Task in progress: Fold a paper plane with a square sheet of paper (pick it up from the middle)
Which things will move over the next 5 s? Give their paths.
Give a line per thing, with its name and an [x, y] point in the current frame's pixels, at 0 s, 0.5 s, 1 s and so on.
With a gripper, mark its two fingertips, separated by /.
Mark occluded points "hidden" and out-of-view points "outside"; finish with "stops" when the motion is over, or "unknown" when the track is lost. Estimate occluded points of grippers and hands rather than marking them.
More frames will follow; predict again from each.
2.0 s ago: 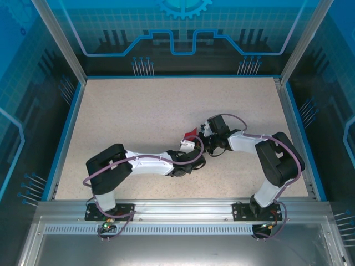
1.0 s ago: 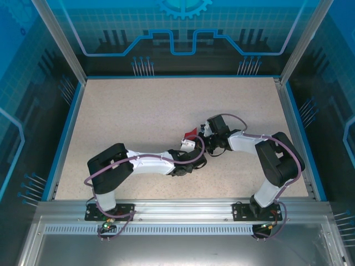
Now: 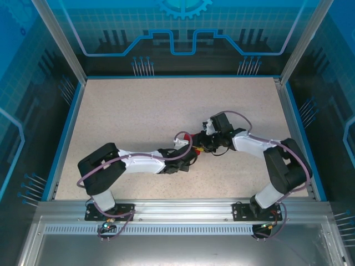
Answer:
robot's right gripper: [190, 144]/[195, 147] [199, 143]/[203, 145] [189, 151]/[190, 152] [184, 148]/[185, 148] stops

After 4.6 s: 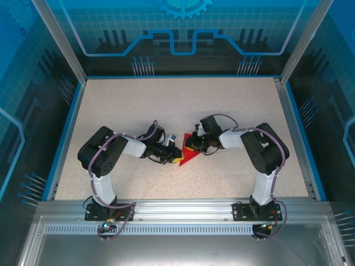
robot's left gripper: [183, 159]/[183, 159] [183, 160]/[185, 159] [180, 163]/[182, 162] [181, 162]/[182, 161] [181, 164]/[181, 164] [180, 165]/[182, 165] [181, 166]/[182, 166] [178, 170]/[181, 169] [182, 159]/[184, 158] [185, 160]/[187, 159] [184, 163]/[186, 162]

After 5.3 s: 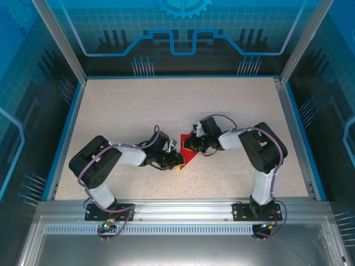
robot's left gripper: [182, 166]/[184, 165] [181, 169]/[183, 168] [177, 175]/[180, 174] [177, 159]/[180, 157] [183, 160]/[186, 158] [183, 161]/[185, 160] [183, 161]/[184, 161] [180, 159]/[183, 158] [183, 162]/[185, 161] stops

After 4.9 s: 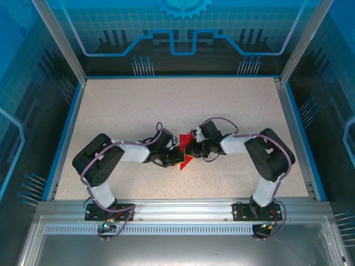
robot's right gripper: [184, 153]/[185, 154] [184, 153]/[185, 153] [186, 148]/[187, 149] [187, 144]/[188, 145] [188, 142]/[189, 142] [189, 136]/[190, 137] [190, 133]/[192, 134] [192, 129]/[193, 130] [195, 122]/[196, 123] [187, 144]/[187, 144] [192, 135]/[193, 135]

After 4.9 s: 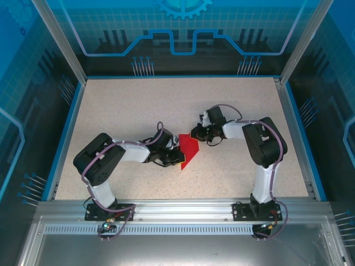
robot's left gripper: [184, 162]/[184, 162] [184, 162]/[184, 162] [183, 162]/[184, 162] [183, 163]/[184, 162] [181, 165]/[183, 164] [180, 171]/[182, 170] [179, 165]/[182, 164] [180, 152]/[183, 151] [179, 154]/[182, 153] stops
robot's right gripper: [191, 136]/[191, 137] [197, 128]/[198, 129] [193, 136]/[194, 136] [185, 147]/[187, 147] [185, 150]/[186, 150] [185, 150]/[186, 150] [192, 144]/[196, 146] [196, 151]/[201, 154] [195, 152]/[200, 155] [193, 149]/[197, 153] [189, 147]/[194, 150]

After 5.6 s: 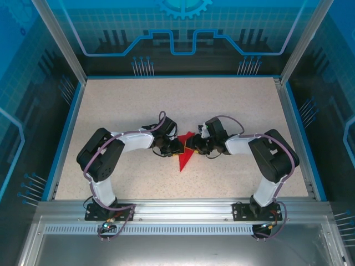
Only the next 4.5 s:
red folded paper: [186, 149] [186, 149] [193, 149] [198, 149] [185, 154] [183, 155] [183, 155] stops
robot's left gripper: [179, 154]/[182, 153] [178, 154]/[181, 153] [167, 146]/[171, 145] [143, 147]/[148, 144] [138, 150]/[144, 146] [155, 153]/[161, 150] [167, 156]/[172, 153] [170, 160]/[176, 156] [175, 161]/[181, 157] [179, 157]/[181, 156]
robot's right gripper: [185, 146]/[189, 149] [184, 148]/[186, 149] [190, 140]/[191, 140] [198, 148]/[199, 147] [175, 158]/[185, 154] [190, 150]/[192, 150] [188, 155]/[189, 156] [191, 158]/[192, 158] stops

